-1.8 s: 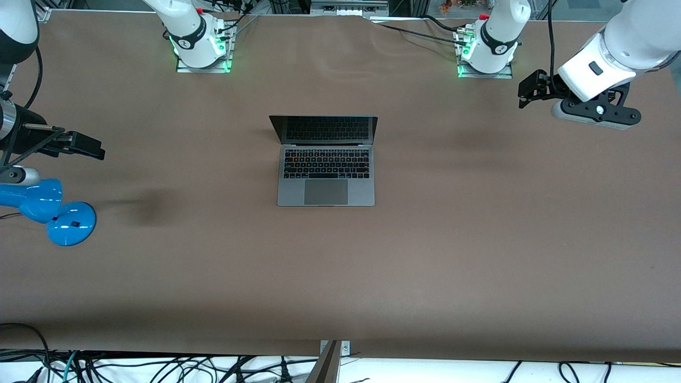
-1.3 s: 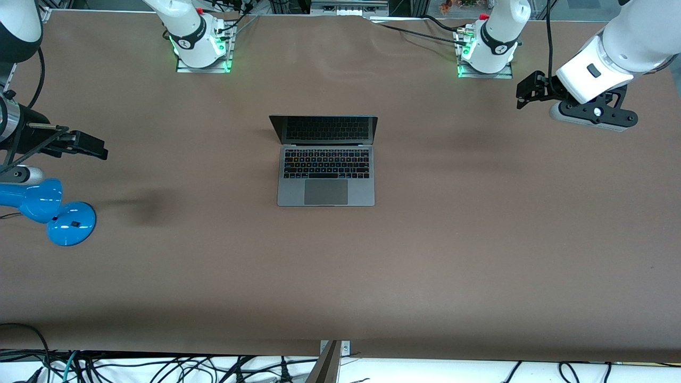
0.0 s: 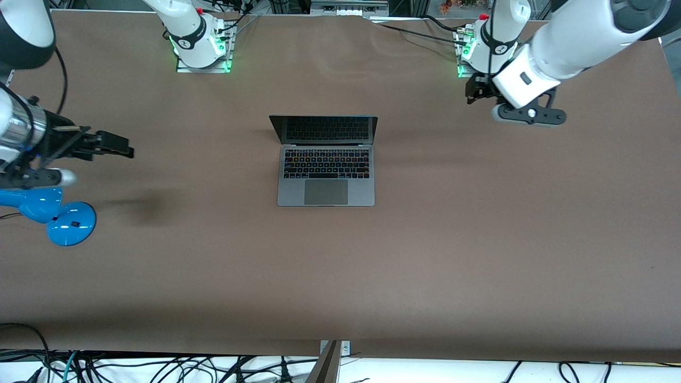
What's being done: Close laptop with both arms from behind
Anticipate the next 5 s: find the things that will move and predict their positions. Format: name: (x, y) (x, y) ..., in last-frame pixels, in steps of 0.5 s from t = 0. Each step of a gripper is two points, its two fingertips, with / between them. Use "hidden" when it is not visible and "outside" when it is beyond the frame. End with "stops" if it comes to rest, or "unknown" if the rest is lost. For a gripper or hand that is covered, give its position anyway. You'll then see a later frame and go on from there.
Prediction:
robot's left gripper: (469, 100)/(497, 103) (452, 102)/(457, 102) (428, 102)/(428, 102) (403, 99)/(403, 99) (389, 94)/(389, 94) (375, 96)/(375, 96) (363, 99)/(363, 98) (362, 103)/(362, 103) (362, 107)/(362, 107) (361, 115)/(361, 115) (361, 124)/(361, 124)
robot's right gripper: (93, 157)/(131, 155) (148, 160)/(180, 154) (203, 155)/(235, 154) (235, 147)/(268, 147) (258, 136)/(289, 137) (263, 124)/(290, 125) (278, 116)/(287, 116) (281, 111)/(283, 111) (280, 111)/(282, 111) (284, 116)/(286, 116) (282, 123)/(284, 123)

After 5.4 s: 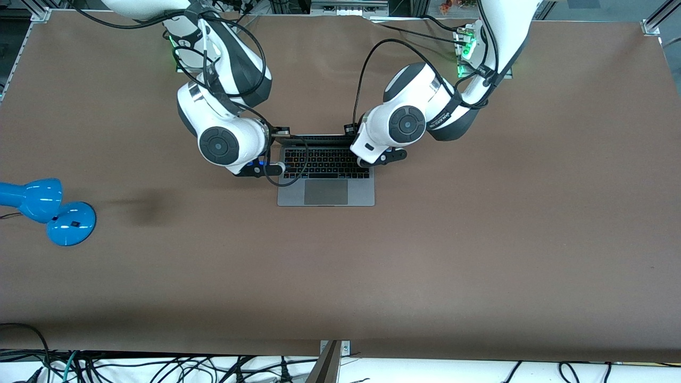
robot's left gripper: (359, 126)/(360, 126) (359, 128)/(359, 128) (358, 138)/(359, 137) (359, 145)/(359, 145) (360, 151)/(360, 151) (362, 156)/(362, 156) (363, 167)/(363, 167) (364, 171)/(364, 171) (364, 174)/(364, 174) stops
robot's right gripper: (272, 131)/(275, 131) (273, 140)/(275, 140) (275, 150)/(277, 150) (273, 160)/(275, 159) (275, 169)/(275, 169) (278, 174)/(278, 174) (277, 181)/(277, 181) (278, 188)/(278, 188) (277, 192)/(278, 192) (278, 198)/(278, 198) (280, 201)/(280, 201)

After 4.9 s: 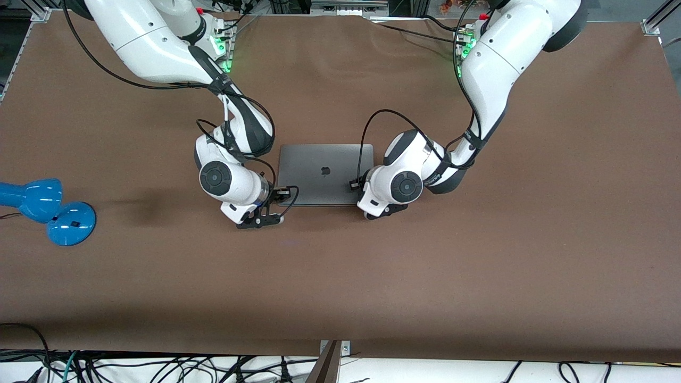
robot's left gripper: (363, 178)/(363, 178) (363, 180)/(364, 180) (363, 180)/(364, 180) (363, 181)/(365, 181) (358, 188)/(377, 182) (360, 174)/(387, 167) (370, 147)/(400, 141) (403, 124)/(436, 123) (449, 122)/(485, 123) (500, 128)/(538, 127) (545, 125)/(587, 124)
robot's right gripper: (279, 200)/(280, 200) (282, 204)/(282, 204) (282, 205)/(282, 205) (278, 201)/(279, 201) (245, 194)/(267, 190) (183, 195)/(218, 193) (109, 192)/(149, 193) (64, 186)/(107, 189) (68, 181)/(109, 185) (67, 180)/(108, 183) (70, 168)/(111, 170)

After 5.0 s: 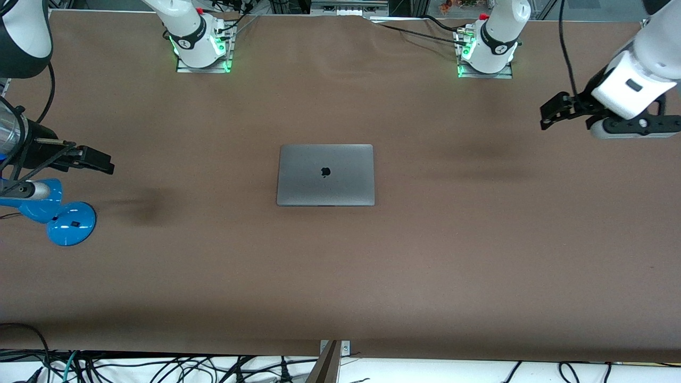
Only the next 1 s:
robot's left gripper: (543, 126)/(585, 125) (561, 123)/(605, 122) (575, 122)/(620, 121)

